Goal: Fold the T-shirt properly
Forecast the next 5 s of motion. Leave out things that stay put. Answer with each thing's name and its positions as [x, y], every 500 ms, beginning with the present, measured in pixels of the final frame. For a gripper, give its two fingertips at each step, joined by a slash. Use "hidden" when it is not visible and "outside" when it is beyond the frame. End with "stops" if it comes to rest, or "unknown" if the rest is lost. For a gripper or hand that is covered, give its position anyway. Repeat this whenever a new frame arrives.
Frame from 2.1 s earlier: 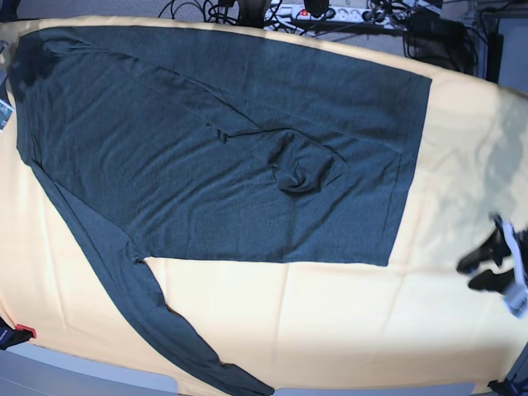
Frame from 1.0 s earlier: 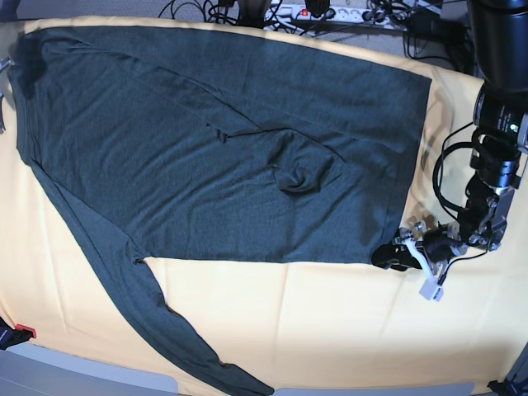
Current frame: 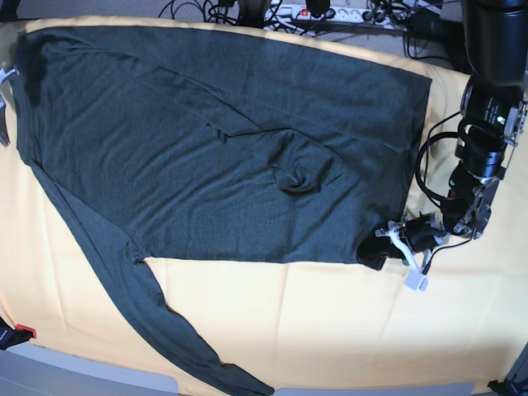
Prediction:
dark blue long-sleeved T-shirt: [206, 160] [206, 160] [206, 160] [206, 160] [207, 165] [209, 177] [211, 190] [209, 189] [207, 182] [204, 174] [201, 165]
robot's left gripper: [366, 255]/[365, 255] [366, 255]/[365, 255] [365, 255]/[365, 255] [365, 255]/[365, 255] [365, 256]/[364, 256] [368, 264]/[367, 264] [375, 310]/[375, 309] [365, 303]/[364, 303] [359, 301]/[358, 300] [373, 266]/[373, 266] [373, 243]/[372, 243]
robot's right gripper: [4, 150]/outside [33, 211]/[13, 217] [48, 268]/[32, 265] [78, 252]/[66, 245] [101, 251]/[93, 247] [85, 269]/[84, 269] [66, 280]/[64, 280] [66, 265]/[65, 265] [61, 247]/[59, 247] [56, 234]/[55, 234] [50, 218]/[49, 218]

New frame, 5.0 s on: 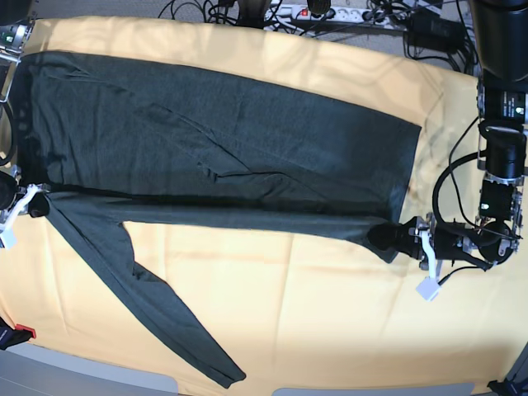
robot's left gripper: [373, 243]/[372, 243] [373, 237]/[373, 237] [375, 244]/[374, 244] [386, 233]/[386, 233] [380, 199]/[379, 199] [386, 203]/[374, 197] [385, 208]/[373, 202] stops
robot's right gripper: [50, 218]/[49, 218] [61, 214]/[59, 214] [58, 196]/[57, 197] [59, 197]/[57, 197] [55, 193]/[54, 194] [58, 189]/[42, 195] [57, 233]/[37, 239] [87, 255]/[66, 251] [119, 254]/[102, 249] [128, 246]/[127, 245] [135, 223]/[133, 224]

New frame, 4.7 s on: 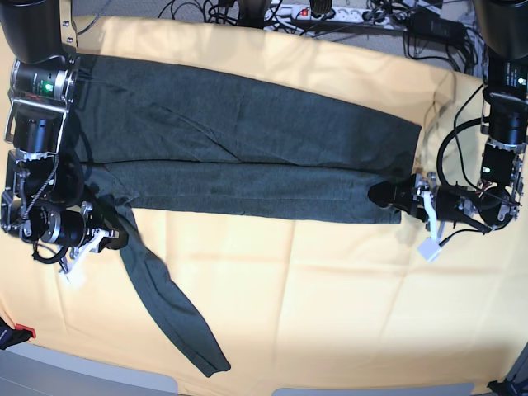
dark blue long-sleeved T-shirt: [201, 158] [202, 155] [202, 153] [202, 150] [202, 150] [202, 150] [202, 150] [202, 148] stops
robot's right gripper: [131, 247]/[129, 247] [144, 188]/[143, 190] [152, 142]/[150, 144] [149, 124]/[134, 149] [149, 199]/[127, 222] [160, 242]/[144, 242] [198, 251]/[184, 250] [198, 252]/[197, 252] [201, 192]/[200, 193] [235, 184]/[234, 186] [287, 206]/[286, 209]

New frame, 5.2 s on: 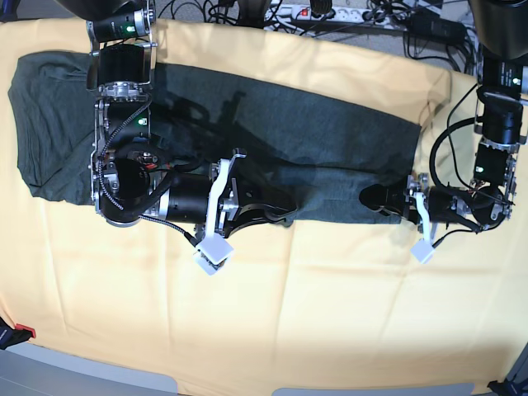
robot's left gripper: [374, 211]/[363, 205] [374, 211]/[363, 205] [371, 207]/[360, 201] [388, 224]/[377, 218] [437, 266]/[428, 265] [446, 235]/[436, 234] [444, 227]/[434, 226] stops
robot's right gripper: [293, 210]/[292, 212] [312, 187]/[295, 218] [204, 234]/[180, 255] [142, 206]/[118, 218] [81, 165]/[57, 168] [60, 124]/[36, 131] [70, 97]/[51, 109] [63, 74]/[44, 84] [78, 69]/[60, 80] [76, 69]/[61, 78] [68, 68]/[66, 69]

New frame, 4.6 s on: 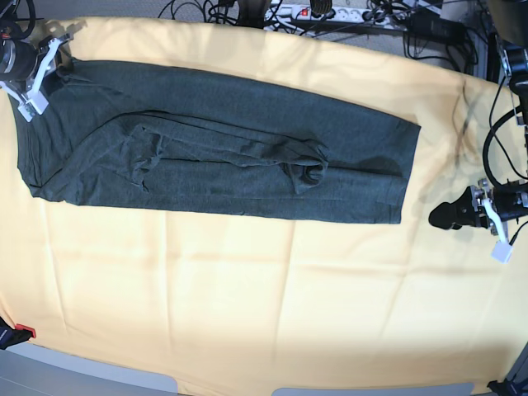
robot's left gripper: [444, 228]/[434, 227] [444, 228]/[434, 227] [444, 228]/[434, 227] [444, 228]/[434, 227] [444, 228]/[434, 227] [444, 228]/[434, 227] [449, 226]/[439, 225] [444, 194]/[433, 195] [403, 190]/[394, 192] [386, 175]/[376, 176] [375, 170]/[366, 169]
robot's right gripper: [72, 70]/[65, 74] [69, 72]/[67, 74] [65, 82]/[63, 84] [65, 86]/[64, 87] [64, 101]/[63, 102] [58, 111]/[56, 112] [55, 132]/[34, 143] [44, 139]/[22, 147] stops

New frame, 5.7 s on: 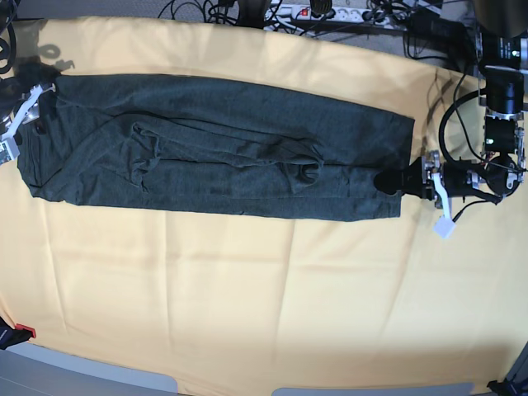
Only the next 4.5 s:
dark blue long-sleeved T-shirt: [203, 148] [203, 148] [204, 148] [208, 146] [191, 145] [172, 143] [157, 141] stops
robot's left gripper: [376, 169]/[366, 170] [374, 170]/[363, 167] [373, 168]/[372, 168] [393, 184]/[392, 184] [350, 196]/[349, 195] [251, 191]/[250, 189] [206, 182]/[205, 181] [191, 176]/[180, 156] [260, 221]/[260, 221] [229, 162]/[229, 162]
robot's right gripper: [43, 140]/[21, 147] [43, 140]/[21, 147] [43, 139]/[21, 147] [43, 140]/[22, 148] [44, 142]/[22, 150] [45, 141]/[23, 149] [53, 140]/[32, 148] stops

